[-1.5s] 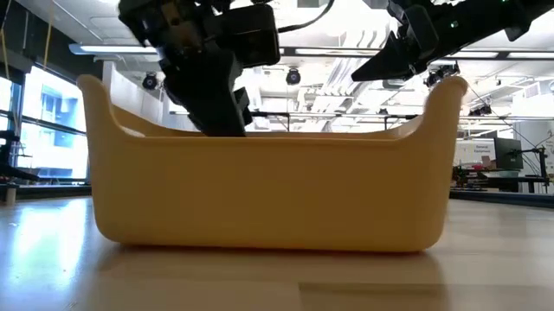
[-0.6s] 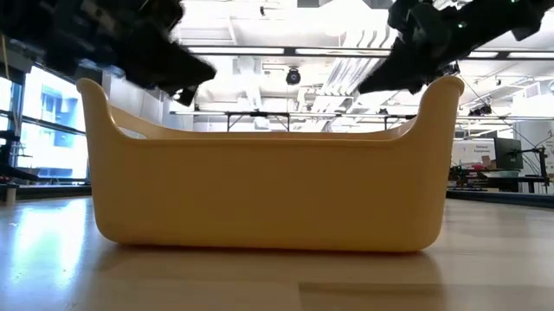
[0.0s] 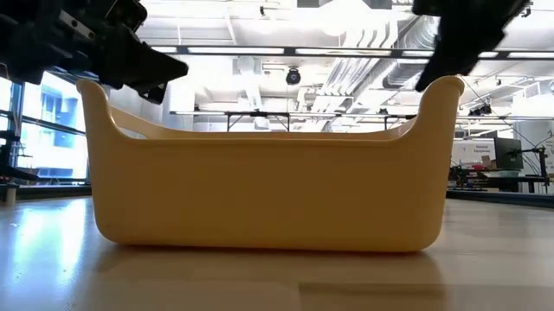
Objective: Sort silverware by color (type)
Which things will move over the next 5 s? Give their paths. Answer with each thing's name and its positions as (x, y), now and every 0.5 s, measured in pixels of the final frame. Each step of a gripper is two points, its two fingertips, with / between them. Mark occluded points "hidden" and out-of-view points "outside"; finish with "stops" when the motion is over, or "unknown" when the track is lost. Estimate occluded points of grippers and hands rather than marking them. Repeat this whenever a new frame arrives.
robot's left gripper: (186, 69)/(185, 69) (170, 70)/(169, 70) (169, 77)/(168, 76) (166, 75)/(165, 75) (152, 59)/(152, 59) (137, 59)/(136, 59) (135, 72)/(135, 72) (146, 77)/(146, 77) stops
robot's right gripper: (414, 89)/(414, 89) (461, 94)/(461, 94) (488, 95)/(488, 95) (528, 100)/(528, 100) outside outside outside outside outside outside outside

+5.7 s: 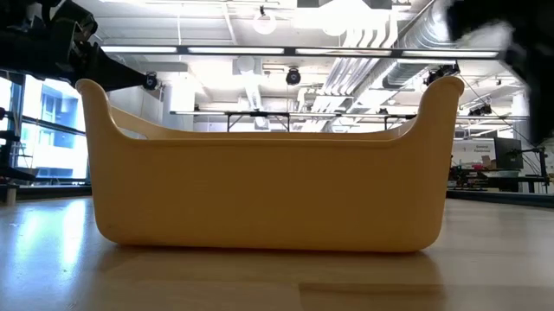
robot's right gripper: (544, 152)/(544, 152) (378, 102)/(378, 102) (298, 126)/(298, 126) (298, 153)/(298, 153) (296, 157)/(296, 157) (300, 172)/(300, 172) (295, 160)/(295, 158) (300, 118)/(300, 118) (341, 88)/(341, 88) (381, 95)/(381, 95) (393, 95)/(393, 95)

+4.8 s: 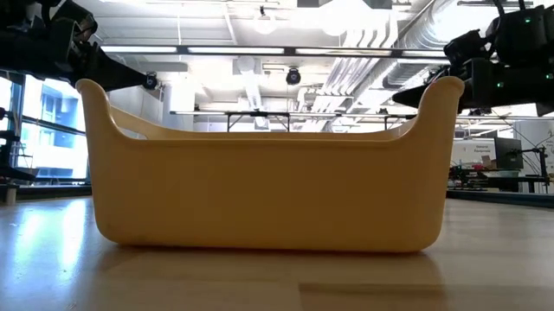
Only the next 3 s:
robot's right gripper: (391, 98)/(391, 98) (394, 93)/(394, 93) (404, 95)/(404, 95) (422, 67)/(422, 67) (423, 96)/(423, 96) stops

